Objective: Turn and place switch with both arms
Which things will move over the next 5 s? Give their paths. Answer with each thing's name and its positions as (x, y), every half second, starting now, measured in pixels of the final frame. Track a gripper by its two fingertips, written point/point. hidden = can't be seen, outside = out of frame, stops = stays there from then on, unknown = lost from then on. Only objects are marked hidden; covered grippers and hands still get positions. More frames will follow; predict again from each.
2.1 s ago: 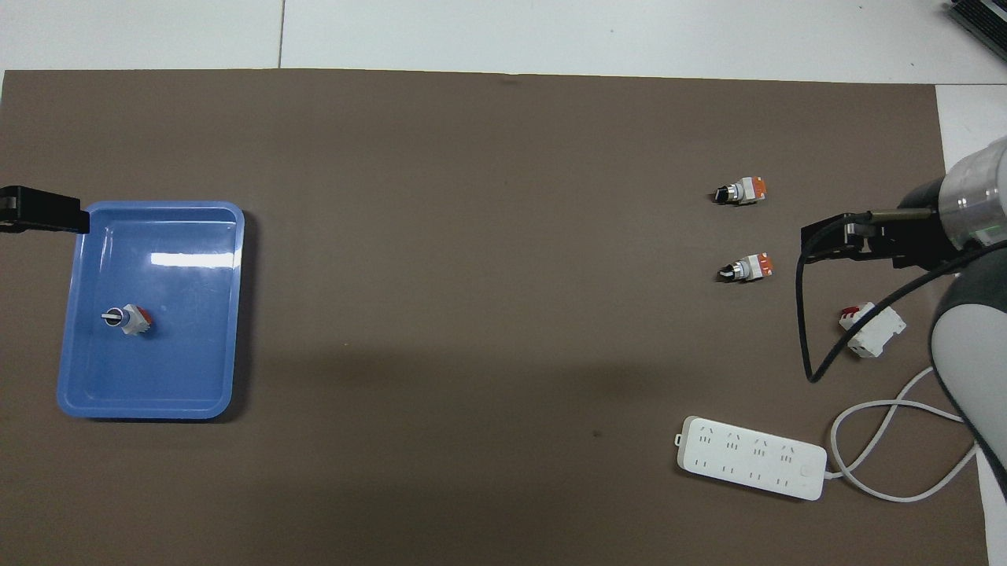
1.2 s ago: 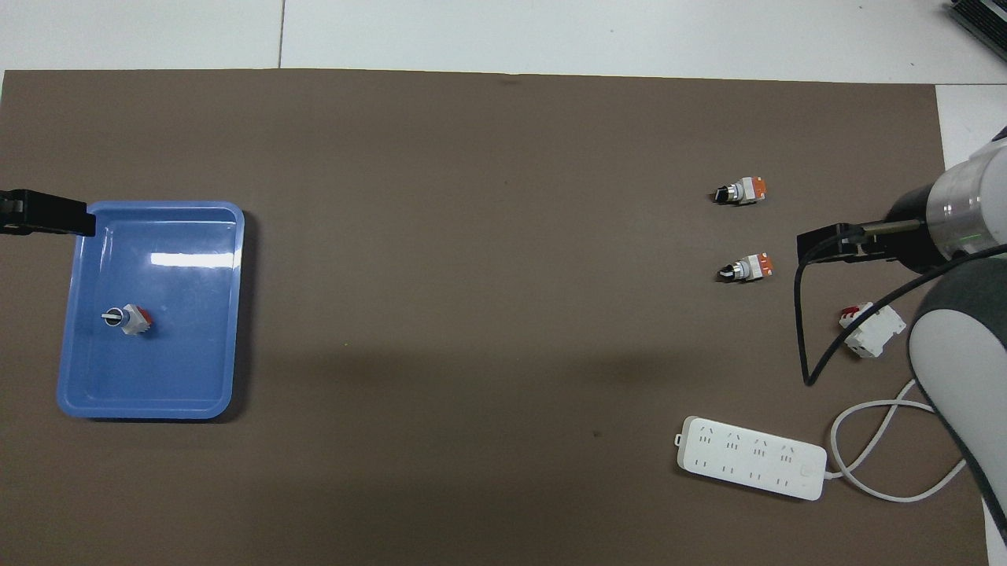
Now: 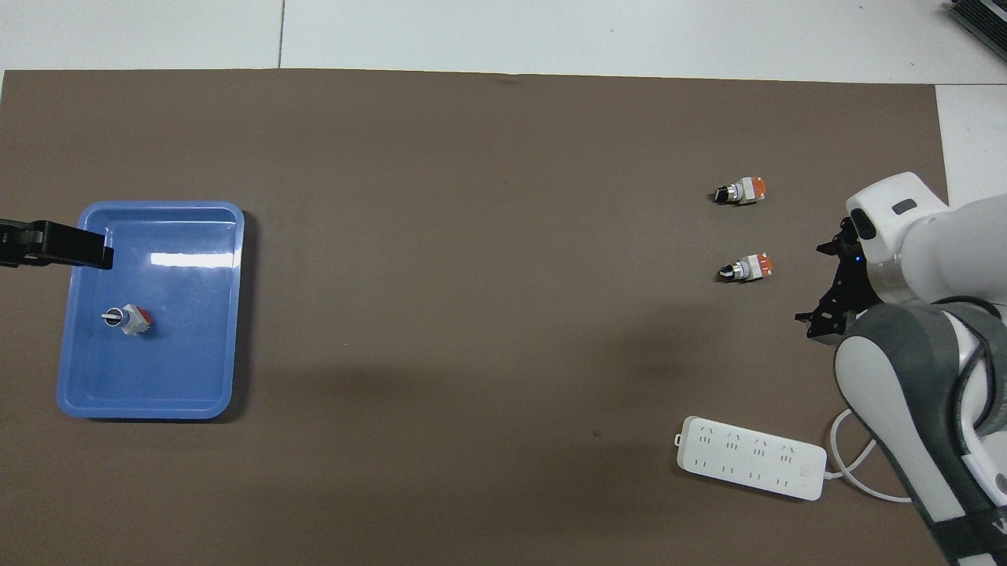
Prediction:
white and orange rotary switch: (746, 269) (746, 269) (746, 269) (746, 269) (746, 270) (749, 273) (742, 261) (711, 240) (665, 234) (633, 236) (605, 239)
robot's left gripper: (106, 262)/(18, 261) (110, 267)/(23, 266) (111, 269)/(24, 268) (114, 272)/(27, 271) (116, 276)/(29, 275) (116, 277)/(30, 276) (118, 278)/(32, 277) (120, 272)/(42, 278) (141, 266)/(78, 282) (127, 247)/(79, 275) (155, 233)/(113, 272)
robot's right gripper: (823, 254)/(803, 317) (787, 259)/(796, 318) (761, 253)/(780, 305) (751, 253)/(770, 303) (747, 253)/(766, 302) (745, 258)/(756, 289) (742, 252)/(749, 276) (710, 229)/(714, 255) (670, 224)/(671, 252) (643, 226)/(641, 256) (619, 226)/(614, 258)

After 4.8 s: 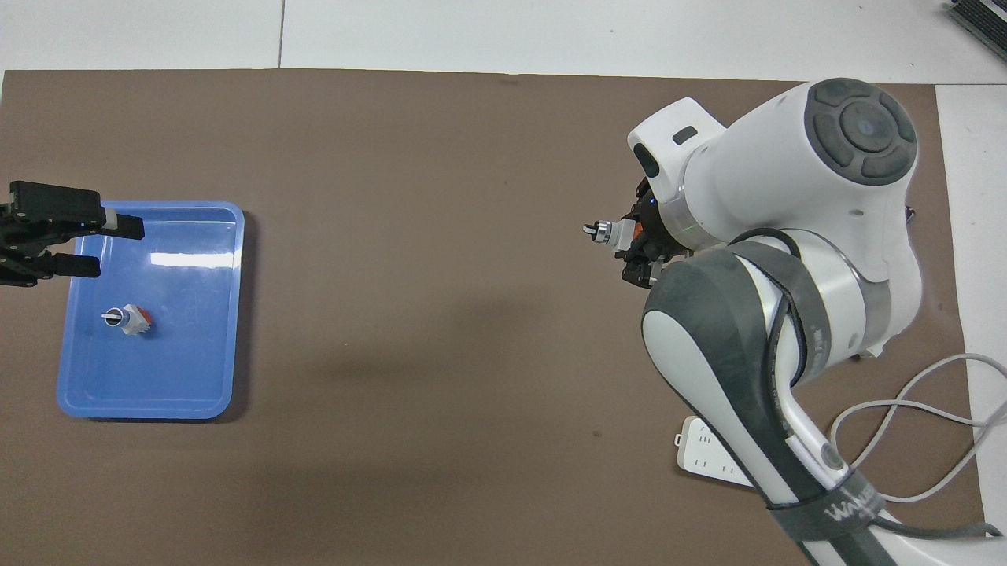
white and orange rotary switch: (615, 234) (589, 247) (551, 268) (514, 282) (490, 292) stops
robot's left gripper: (142, 233)/(100, 270) (160, 233)/(117, 272) (160, 233)/(117, 273) (183, 232)/(140, 276) (245, 222)/(212, 275) (299, 235)/(277, 289) (379, 253)/(360, 305) (422, 250)/(406, 302) (421, 241)/(411, 292) (454, 254)/(448, 299) (459, 265)/(455, 299)
robot's right gripper: (627, 225)/(622, 256) (603, 236)/(599, 269) (560, 258)/(559, 291) (530, 268)/(530, 302) (500, 279)/(502, 315) stops

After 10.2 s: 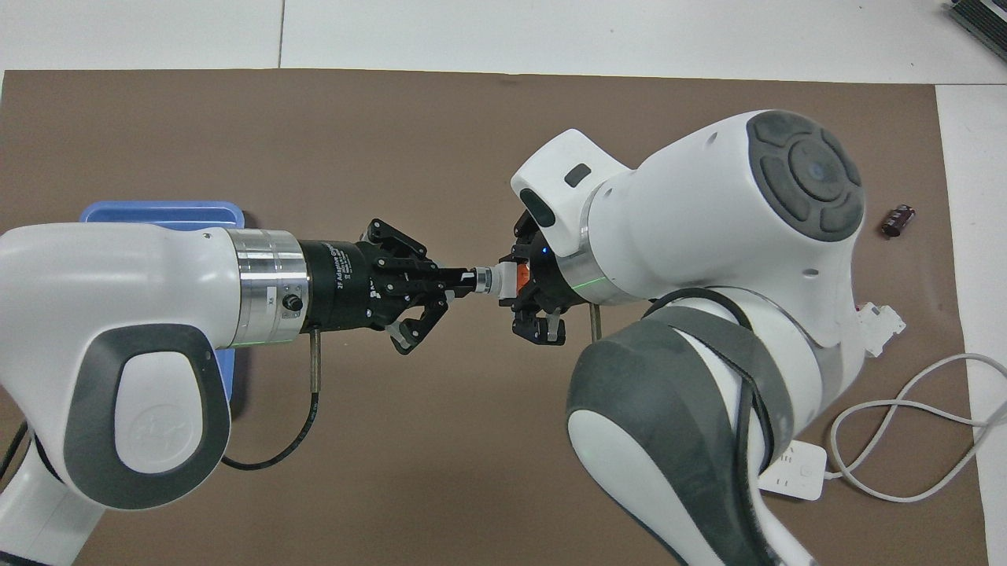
white and orange rotary switch: (497, 280) (494, 280) (492, 278) (491, 275) (491, 274) (484, 267) (454, 249) (405, 246) (295, 248) (181, 259) (148, 293)
robot's left gripper: (462, 278)/(465, 286) (458, 281)/(463, 287) (456, 280)/(461, 285) (454, 276)/(460, 281) (454, 276)/(459, 280) (454, 276)/(459, 280) (428, 256)/(433, 260) (385, 254)/(391, 259) (271, 248)/(275, 255) (129, 250)/(129, 258) (117, 284)/(113, 290)
robot's right gripper: (508, 266)/(507, 302) (505, 267)/(504, 303) (503, 265)/(503, 301) (502, 261)/(501, 297) (502, 261)/(501, 297) (502, 261)/(501, 297) (509, 243)/(508, 325) (536, 239)/(527, 320) (661, 210)/(627, 281) (732, 205)/(665, 245) (812, 209)/(733, 214)

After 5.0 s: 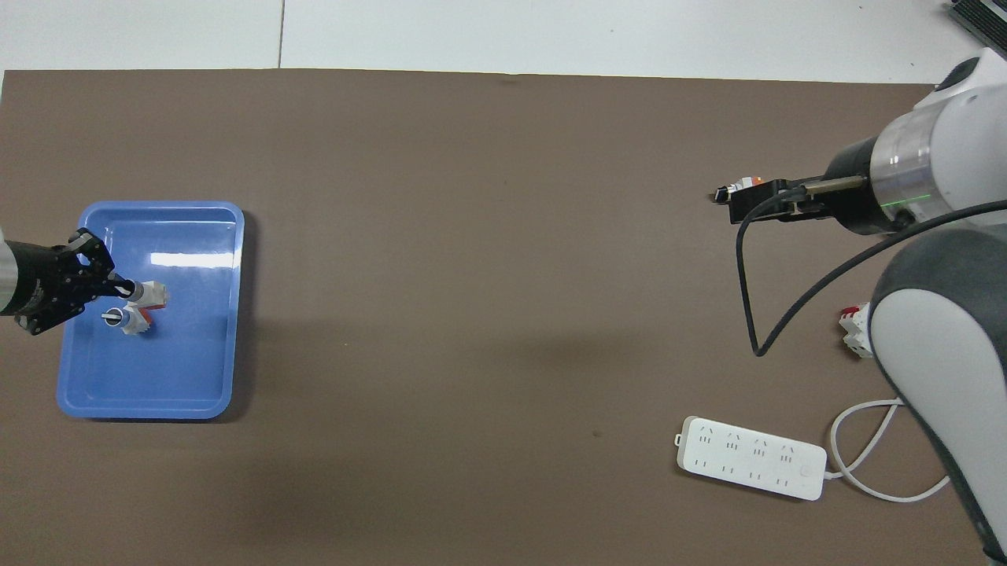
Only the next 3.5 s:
white and orange rotary switch: (146, 294) (161, 313) (172, 324) stops
robot's left gripper: (118, 285)/(114, 291) (142, 303)/(137, 307) (158, 319)/(153, 322) (158, 305)/(134, 320) (128, 276)/(95, 290) (111, 271)/(55, 282) (60, 296)/outside (59, 277)/outside
robot's right gripper: (815, 210)/(736, 213) (871, 243)/(791, 227) (900, 254)/(816, 235) stops

